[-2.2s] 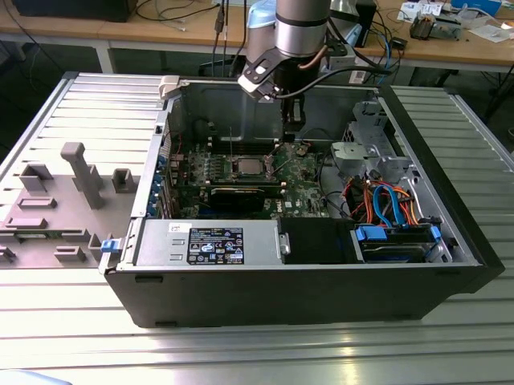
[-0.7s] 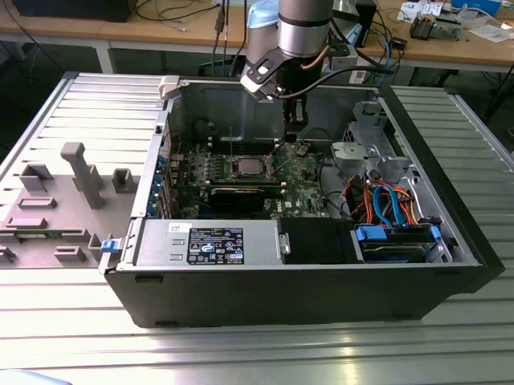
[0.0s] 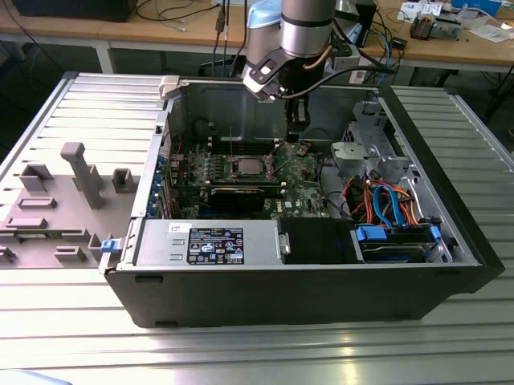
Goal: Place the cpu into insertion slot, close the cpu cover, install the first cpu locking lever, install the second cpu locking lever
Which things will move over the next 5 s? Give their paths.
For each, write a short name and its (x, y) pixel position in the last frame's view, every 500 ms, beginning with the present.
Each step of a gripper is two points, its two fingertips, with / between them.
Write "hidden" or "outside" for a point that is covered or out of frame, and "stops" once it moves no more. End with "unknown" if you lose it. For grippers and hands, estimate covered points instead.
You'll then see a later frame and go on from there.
gripper: (291, 141)/(291, 141) (292, 141)/(292, 141) (293, 142)/(293, 141) (294, 142)/(294, 142) (297, 145)/(297, 145) (300, 148)/(300, 148) (299, 150)/(299, 150) stops

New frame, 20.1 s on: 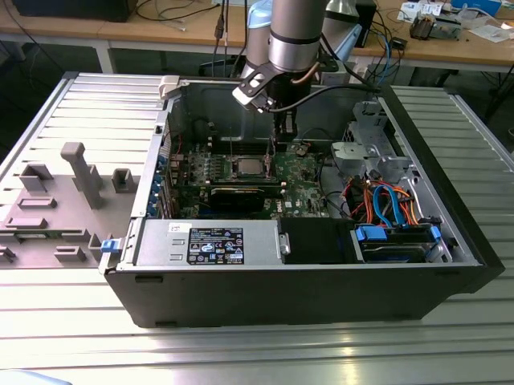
metal CPU socket cover: (270, 153) (269, 153) (264, 156) (253, 164) stops
gripper: (279, 151)/(279, 150) (279, 151)/(279, 150) (278, 151)/(277, 150) (277, 151)/(277, 150) (275, 151)/(275, 150) (269, 152)/(269, 152) (269, 152)/(269, 152) (268, 153)/(268, 152) stops

